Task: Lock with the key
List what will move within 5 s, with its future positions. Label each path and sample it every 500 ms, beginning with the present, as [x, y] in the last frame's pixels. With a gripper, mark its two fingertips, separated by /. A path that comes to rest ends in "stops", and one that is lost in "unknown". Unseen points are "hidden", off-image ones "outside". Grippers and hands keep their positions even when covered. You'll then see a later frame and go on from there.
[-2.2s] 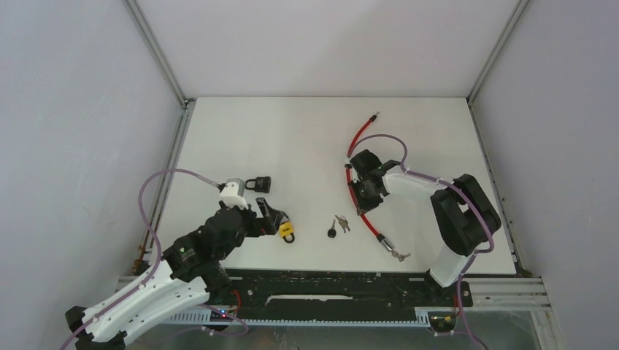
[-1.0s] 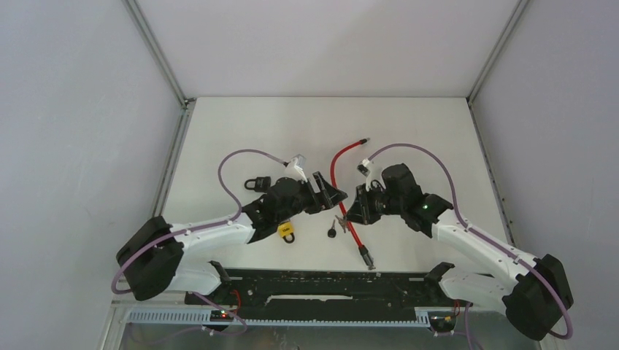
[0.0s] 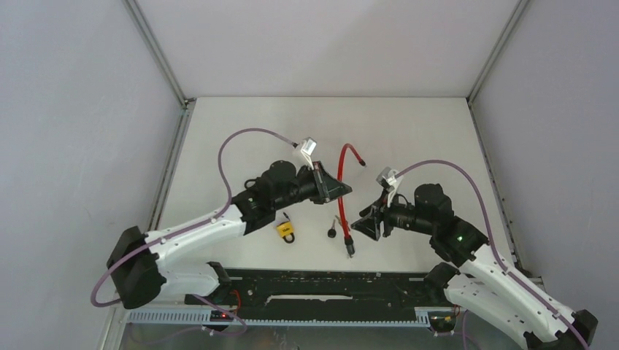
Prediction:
red cable lock: [344, 192] [329, 175] [321, 174] [315, 170] [300, 162] [287, 162] [279, 162] [273, 163] [293, 198] [313, 234] [317, 233]
robot's left gripper: [350, 188]/[350, 188] [333, 170]/[333, 170] [327, 171]/[327, 171] [324, 169]/[324, 169] [298, 158]/[298, 158] [282, 157]/[283, 157] [281, 159]/[282, 159] [277, 163]/[278, 163] [287, 228]/[287, 229] [285, 235]/[284, 236] [282, 235]/[282, 236]
robot's right gripper: [351, 225]/[358, 214] [344, 238]/[347, 224] [331, 238]/[335, 224] [331, 233]/[332, 227] [338, 202]/[340, 199] [340, 170]/[343, 168] [315, 197]/[337, 179] [335, 214]/[353, 183] [349, 225]/[362, 193] [359, 254]/[362, 216] [341, 249]/[341, 232]

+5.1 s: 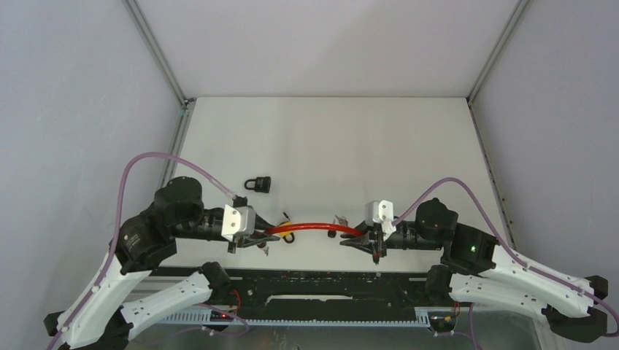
red cable lock: [318, 233] [323, 217] [314, 190] [331, 168] [335, 175] [336, 180] [334, 187] [345, 195] [344, 198] [343, 196] [343, 192]
robot's left gripper: [281, 231]/[281, 237] [271, 191]/[285, 223] [270, 189]/[287, 216] [273, 192]/[291, 215] [288, 183]/[305, 204] [295, 183]/[308, 199] [302, 191]/[306, 196] [312, 221]/[313, 229] [311, 224]/[312, 240] [301, 207]/[307, 242] [286, 186]/[302, 218]
robot's right gripper: [340, 241]/[340, 238] [337, 229]/[338, 225] [327, 190]/[330, 188] [346, 171]/[350, 170] [346, 180]/[350, 178] [345, 187]/[348, 184] [342, 193]/[345, 191] [360, 191]/[362, 188] [361, 196]/[364, 193] [356, 197]/[358, 194] [354, 197]/[356, 194]

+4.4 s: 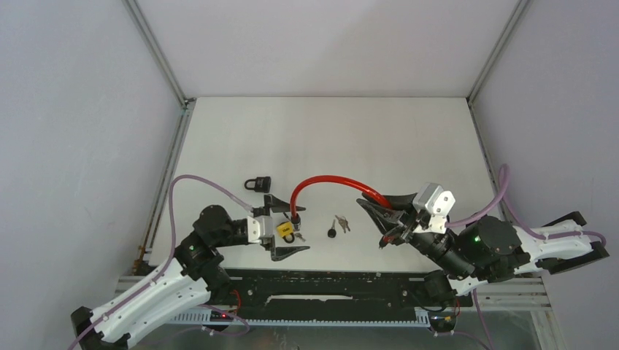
red cable lock: [343, 196] [343, 193] [339, 192] [337, 195] [340, 199] [348, 213] [346, 213] [348, 206] [344, 206] stops
robot's left gripper: [306, 210]/[310, 244] [285, 187]/[300, 220] [293, 201]/[306, 228] [298, 209]/[305, 225] [300, 216]/[303, 223] [303, 242]/[303, 250] [301, 224]/[300, 260] [284, 194]/[298, 225] [289, 186]/[304, 216] [293, 192]/[306, 218] [295, 197]/[305, 218]
robot's right gripper: [356, 197]/[358, 194] [354, 197]/[356, 194] [349, 196]/[352, 193] [350, 196]/[352, 193] [354, 196]/[356, 192] [361, 209]/[363, 205] [359, 211]/[360, 208] [356, 207]/[358, 203] stops

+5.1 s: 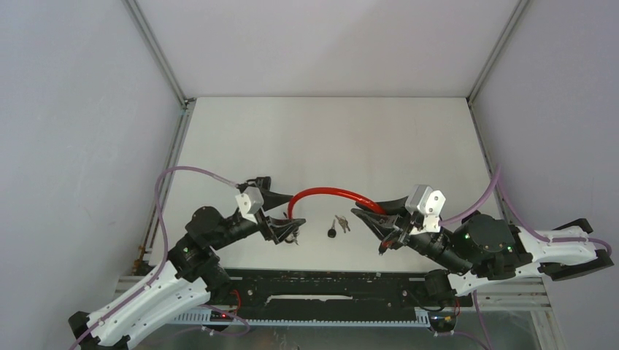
red cable lock: [339, 206] [340, 205] [338, 202] [336, 199] [327, 195] [312, 192] [303, 174] [304, 179] stops
robot's left gripper: [295, 197]/[305, 217] [296, 200]/[305, 217] [301, 208]/[303, 211] [298, 204]/[299, 206] [294, 202]/[295, 204] [278, 194]/[280, 195] [272, 190]/[273, 191] stops
robot's right gripper: [352, 206]/[354, 203] [353, 206]/[355, 203] [353, 206]/[355, 202] [351, 205]/[353, 202] [352, 200]/[354, 197] [357, 196]/[365, 188] [357, 199]/[371, 189] [349, 204]/[362, 196] [347, 200]/[355, 196] [345, 197]/[351, 193] [347, 194]/[349, 194]

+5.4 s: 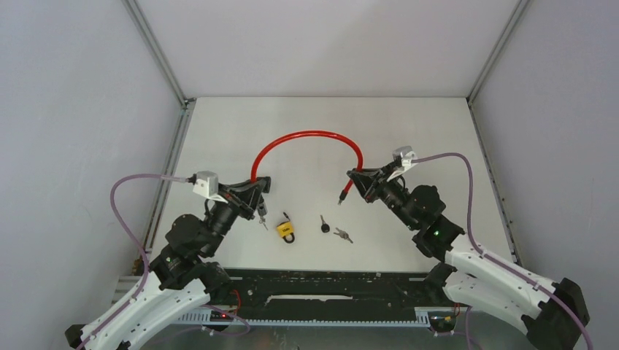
red cable lock: [304, 161] [280, 156] [266, 156] [261, 157] [256, 158] [252, 164] stops
robot's left gripper: [261, 178]/[263, 179] [255, 169]/[257, 169] [254, 171]/[255, 171] [251, 172]/[253, 171] [253, 171]/[254, 170] [261, 176]/[262, 175] [267, 179]/[268, 178] [270, 180]/[271, 179] stops
robot's right gripper: [350, 170]/[351, 170] [318, 169]/[320, 167] [297, 165]/[299, 163] [290, 169]/[292, 168] [282, 173]/[284, 171] [272, 180]/[273, 177] [269, 179]/[270, 176] [270, 175]/[271, 172] stops

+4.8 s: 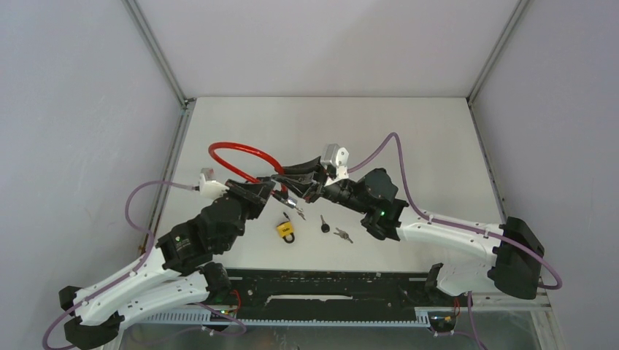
red cable lock: [252, 167] [253, 169] [259, 164] [259, 165] [259, 167] [265, 166] [270, 168] [273, 166] [275, 165] [278, 167] [284, 170]
robot's right gripper: [272, 173]/[273, 171] [274, 177]/[275, 175] [280, 165]/[281, 162] [280, 165]/[281, 163] [282, 169]/[283, 167] [291, 171]/[292, 168] [298, 175]/[299, 173] [304, 172]/[305, 170] [304, 171]/[306, 169] [306, 175]/[308, 174] [312, 184]/[313, 183]

